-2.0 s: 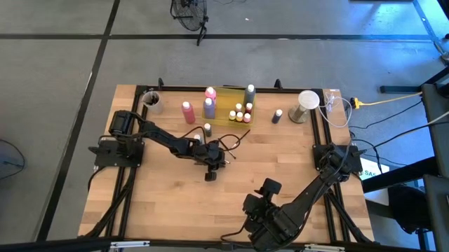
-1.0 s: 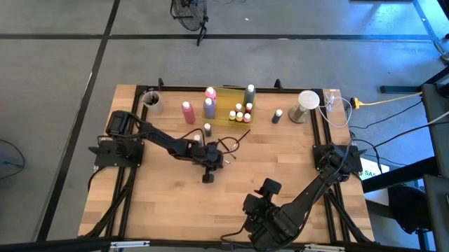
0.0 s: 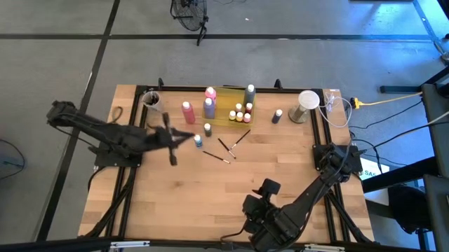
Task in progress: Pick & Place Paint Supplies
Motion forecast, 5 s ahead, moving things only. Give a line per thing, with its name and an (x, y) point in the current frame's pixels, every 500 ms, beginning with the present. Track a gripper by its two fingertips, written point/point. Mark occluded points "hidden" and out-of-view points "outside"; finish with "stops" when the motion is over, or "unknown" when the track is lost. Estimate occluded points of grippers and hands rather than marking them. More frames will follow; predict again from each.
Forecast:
thin paintbrush: (188, 137) (172, 120) (156, 103) (149, 94) (149, 93) (150, 94) (151, 96) hidden hidden hidden hidden
robot's left gripper: (196, 136)/(196, 136) (165, 106)/(165, 106) (151, 92)/(151, 92) (148, 85)/(148, 85) (144, 78)/(144, 78) (143, 77)/(143, 77) (144, 77)/(144, 77) (144, 78)/(149, 78) (166, 88)/(170, 93) (181, 98)/(183, 104) (183, 96)/(187, 106)
robot's right gripper: (248, 202)/(253, 190) (246, 198)/(251, 187) (243, 197)/(249, 186) (242, 198)/(248, 187) (241, 199)/(247, 187) (238, 198)/(244, 187) (237, 199)/(242, 187) (237, 199)/(242, 187) (237, 199)/(242, 188) (237, 203)/(242, 191) (238, 205)/(243, 193)

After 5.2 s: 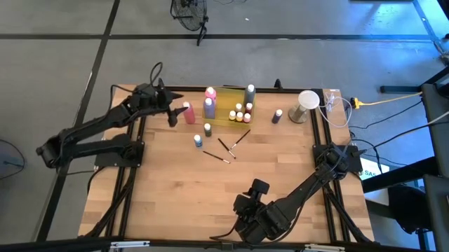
red paint bottle: (188, 113) (188, 113) (188, 113) (187, 113) (185, 112) (191, 115) (198, 114) (204, 111) (205, 110) stops
robot's left gripper: (184, 97)/(188, 107) (186, 100)/(191, 110) (188, 101)/(192, 111) (190, 102)/(192, 108) (188, 102)/(189, 107) (188, 100)/(190, 105) (202, 104)/(202, 109) (207, 101)/(208, 106) (207, 101)/(208, 106) (209, 100)/(210, 105) (211, 103)/(212, 108)

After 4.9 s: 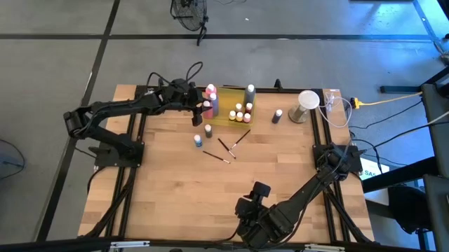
black paintbrush: (227, 148) (227, 148) (227, 148) (227, 148) (227, 148) hidden hidden hidden hidden hidden (220, 155)
black paintbrush with white tip: (240, 140) (240, 140) (240, 140) (240, 140) (240, 140) hidden hidden hidden hidden hidden (263, 132)
robot's left gripper: (211, 102)/(212, 107) (210, 100)/(213, 111) (203, 91)/(207, 105) (192, 108)/(193, 123) (177, 118)/(176, 133) (171, 119)/(170, 134) (171, 119)/(170, 134) (171, 120)/(170, 135) (171, 121)/(169, 135) (171, 121)/(169, 136) (175, 126)/(172, 141)
robot's right gripper: (240, 208)/(244, 196) (239, 208)/(244, 196) (239, 208)/(244, 196) (242, 187)/(248, 177) (234, 177)/(237, 167) (232, 162)/(236, 154) (233, 162)/(238, 153) (234, 158)/(238, 152) (235, 155)/(236, 153) (238, 153)/(238, 153) (241, 158)/(241, 158)

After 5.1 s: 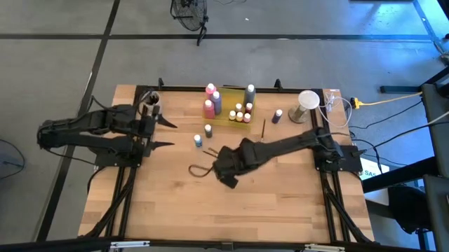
black paintbrush: (220, 155) (210, 161) (208, 166) (206, 167) (205, 165) (204, 163) (199, 155) (189, 134) (166, 108) (150, 91) (153, 94)
black paintbrush with white tip: (263, 132) (272, 133) stops
robot's left gripper: (177, 128)/(174, 143) (188, 143)/(186, 156) (193, 158)/(191, 162) (202, 162)/(200, 163) (204, 160)/(202, 160) (204, 161)/(204, 161) (203, 157)/(203, 157) (193, 135)/(193, 136) (172, 106)/(172, 107) (152, 89)/(153, 89) (151, 85)/(152, 85)
robot's right gripper: (236, 161)/(236, 161) (223, 170)/(223, 170) (222, 176)/(222, 176) (218, 176)/(218, 176) (217, 175)/(217, 175) (216, 173)/(216, 173) (214, 175)/(217, 170) (222, 184)/(226, 175) (224, 190)/(229, 180) (225, 187)/(229, 177) (225, 186)/(229, 176)

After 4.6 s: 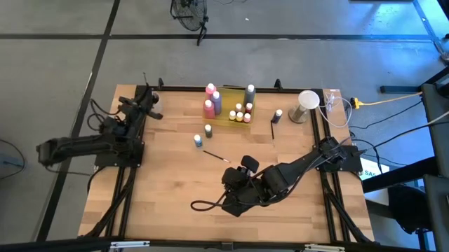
black paintbrush: (148, 88) (155, 96) (159, 116) (164, 142) (175, 146) (183, 149) (185, 150) (188, 150) (190, 147) (191, 143) (192, 140)
robot's left gripper: (150, 87)/(151, 88) (153, 85)/(153, 85) (164, 114)/(165, 115) (168, 141)/(167, 143) (183, 151)/(183, 152) (183, 151)/(183, 152) (183, 150)/(183, 152) (188, 149)/(187, 152) (188, 142)/(189, 149) (191, 142)/(194, 149) (186, 134)/(189, 141)
robot's right gripper: (225, 187)/(229, 177) (225, 186)/(229, 176) (199, 180)/(202, 168) (177, 165)/(180, 152) (175, 160)/(178, 148) (176, 155)/(177, 148) (175, 151)/(176, 148) (178, 151)/(178, 149) (190, 142)/(190, 141) (192, 139)/(192, 138) (194, 138)/(194, 137)

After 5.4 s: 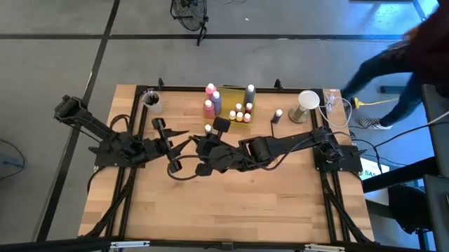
black paintbrush: (192, 139) (192, 138) (178, 123) (160, 105) (146, 94) (148, 95) (151, 96) stops
robot's left gripper: (189, 131)/(191, 138) (192, 130)/(194, 136) (192, 127)/(192, 128) (166, 102)/(166, 102) (147, 90)/(147, 90) (145, 88)/(145, 88) (150, 88)/(153, 89) (169, 93)/(173, 99) (172, 104)/(175, 111) (171, 107)/(174, 113) (171, 110)/(174, 116)
robot's right gripper: (194, 137)/(194, 136) (194, 137)/(194, 136) (196, 146)/(199, 137) (218, 156)/(225, 141) (219, 163)/(227, 147) (219, 163)/(226, 147) (219, 165)/(225, 149) (219, 166)/(225, 150) (236, 135)/(245, 124) (253, 110)/(265, 105) (276, 117)/(287, 112)

